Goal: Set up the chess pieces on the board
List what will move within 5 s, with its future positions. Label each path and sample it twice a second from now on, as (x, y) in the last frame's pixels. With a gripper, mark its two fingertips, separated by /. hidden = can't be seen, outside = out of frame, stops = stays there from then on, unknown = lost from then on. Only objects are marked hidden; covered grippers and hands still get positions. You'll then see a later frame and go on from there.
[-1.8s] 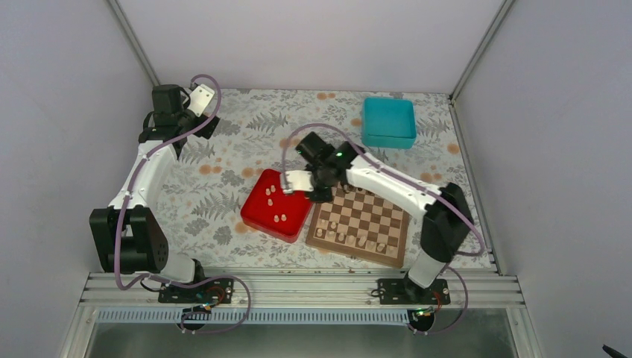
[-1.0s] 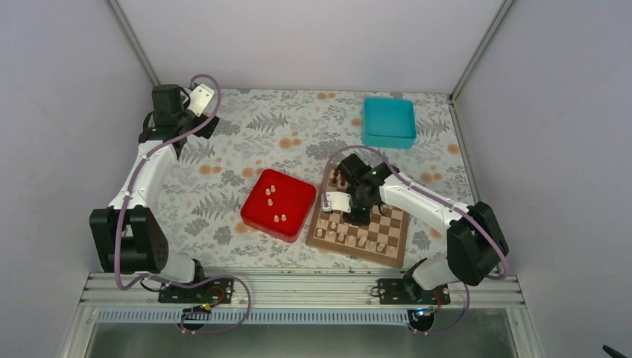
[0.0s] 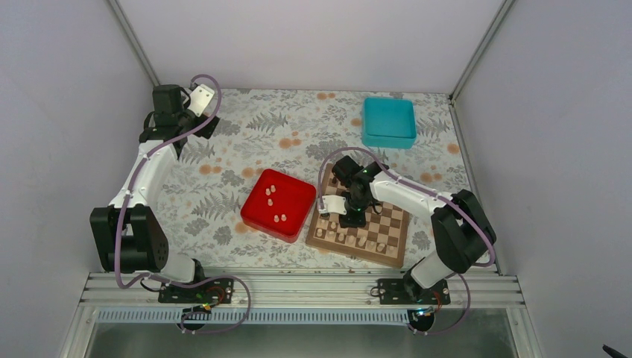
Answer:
robot's right gripper: (342, 226)/(342, 223) (341, 225)/(341, 216) (308, 204)/(306, 192) (288, 217)/(285, 206) (287, 221)/(284, 211) (284, 220)/(283, 217) (295, 202)/(294, 199) (352, 206)/(352, 204) (355, 225)/(355, 223) (352, 229)/(352, 227) (352, 231)/(352, 228)

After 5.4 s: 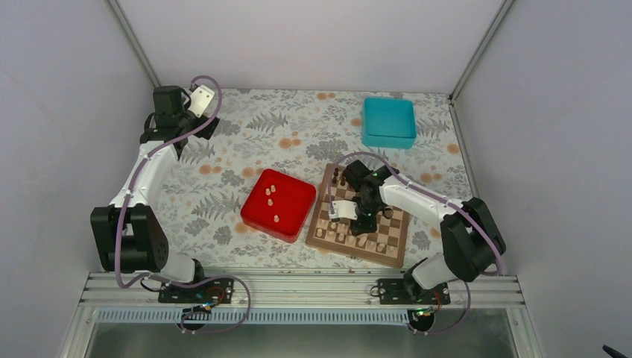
robot's right gripper: (354, 234)/(354, 226) (340, 209)/(340, 199) (290, 207)/(287, 196) (280, 220)/(276, 209) (277, 222)/(273, 212) (275, 222)/(274, 219) (285, 207)/(284, 205) (353, 203)/(353, 200) (362, 224)/(362, 221) (361, 233)/(361, 231) (360, 234)/(360, 231)

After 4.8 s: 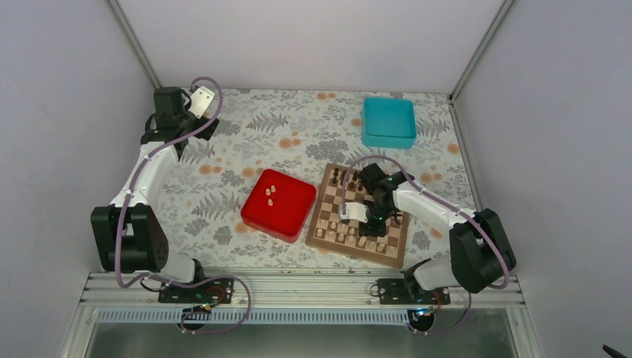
robot's right gripper: (361, 235)/(361, 232) (359, 232)/(360, 229) (359, 233)/(359, 229) (362, 234)/(362, 224) (355, 210)/(356, 196) (298, 198)/(296, 181) (280, 207)/(277, 192) (272, 211)/(269, 197) (270, 206)/(270, 203) (287, 190)/(287, 188) (363, 201)/(364, 198)

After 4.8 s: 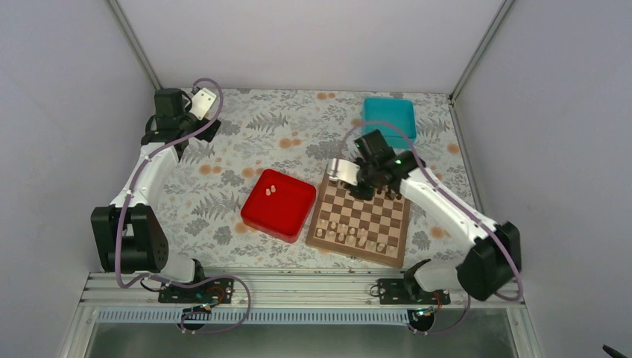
robot's right gripper: (344, 186)/(345, 184) (374, 227)/(375, 225) (374, 234)/(374, 232) (373, 235)/(374, 233) (372, 238)/(373, 229) (370, 216)/(372, 204) (301, 180)/(300, 167) (279, 198)/(277, 184) (273, 194)/(271, 181) (274, 193)/(272, 184) (278, 193)/(277, 190)

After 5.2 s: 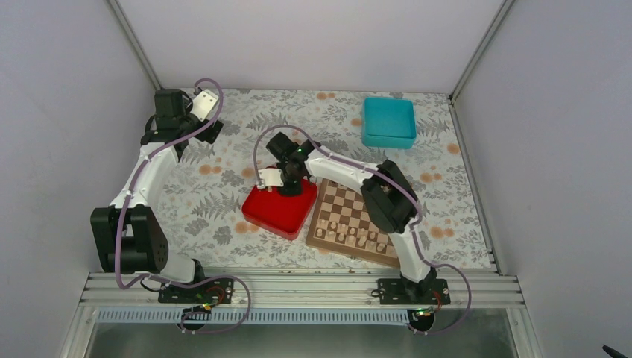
robot's left gripper: (193, 104)/(221, 122) (193, 104)/(220, 122) (194, 104)/(221, 122) (193, 104)/(221, 122) (193, 104)/(220, 122) (193, 104)/(220, 122) (193, 104)/(220, 122) (202, 105)/(228, 124) (254, 152)/(260, 176) (264, 171)/(263, 193) (271, 177)/(268, 194)
robot's right gripper: (280, 193)/(280, 189) (347, 181)/(348, 178) (382, 229)/(383, 226) (382, 236)/(383, 233) (382, 240)/(382, 237) (383, 240)/(383, 237) (382, 232)/(384, 224) (382, 207)/(386, 193) (365, 173)/(379, 145) stops

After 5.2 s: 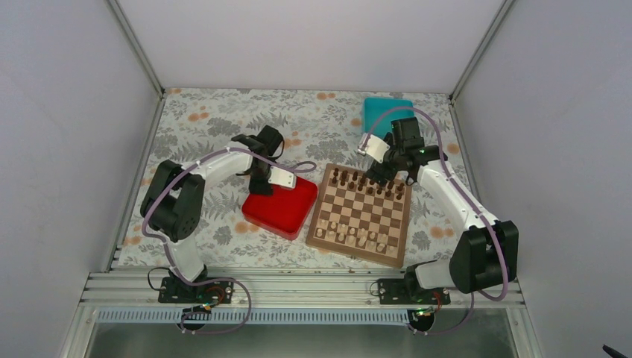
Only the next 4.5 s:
robot's left gripper: (271, 179)/(268, 195) (273, 186)/(272, 196) (272, 188)/(271, 191) (274, 190)/(273, 192) (348, 170)/(347, 172) (388, 224)/(387, 225) (403, 235)/(402, 237) (402, 240)/(400, 242) (397, 240)/(396, 241) (396, 240)/(395, 242)
robot's right gripper: (368, 173)/(382, 146) (373, 172)/(388, 145) (378, 170)/(394, 144) (392, 169)/(410, 143) (420, 165)/(446, 143) (440, 169)/(473, 154) (449, 165)/(485, 152) (458, 156)/(496, 144) (464, 146)/(505, 134) (464, 145)/(505, 132)

